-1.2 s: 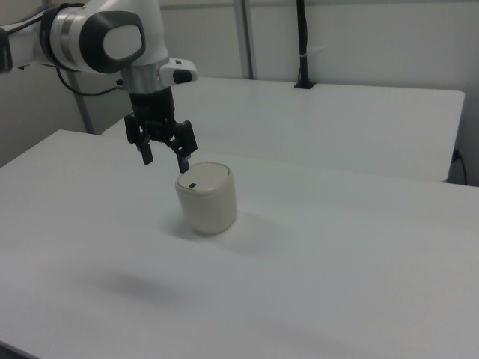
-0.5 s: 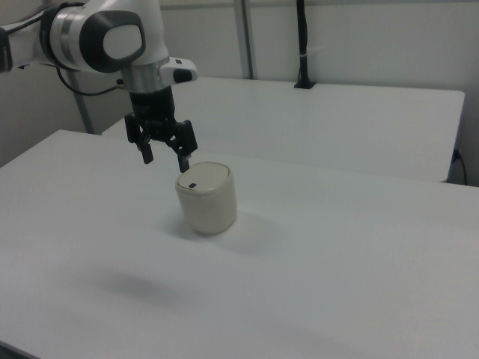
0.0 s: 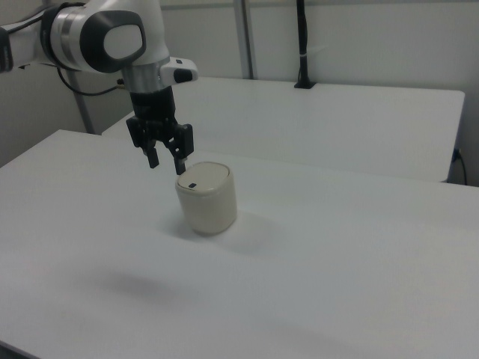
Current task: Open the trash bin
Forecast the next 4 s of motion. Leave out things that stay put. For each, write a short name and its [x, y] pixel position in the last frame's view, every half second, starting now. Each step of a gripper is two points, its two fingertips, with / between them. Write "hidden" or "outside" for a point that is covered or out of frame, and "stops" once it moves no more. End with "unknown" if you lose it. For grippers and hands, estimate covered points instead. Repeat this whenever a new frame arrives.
cream trash bin lid: [204, 177] [204, 177] [204, 177] [204, 177] [204, 177] [203, 177] [204, 172] [207, 159] [210, 150]
gripper: [182, 172]/[155, 166] [181, 172]/[176, 171] [195, 166]/[195, 166] [196, 172]/[196, 172] [195, 184]/[194, 184] [195, 183]/[195, 183] [194, 183]/[194, 183] [187, 175]/[186, 175] [180, 161]/[157, 157]

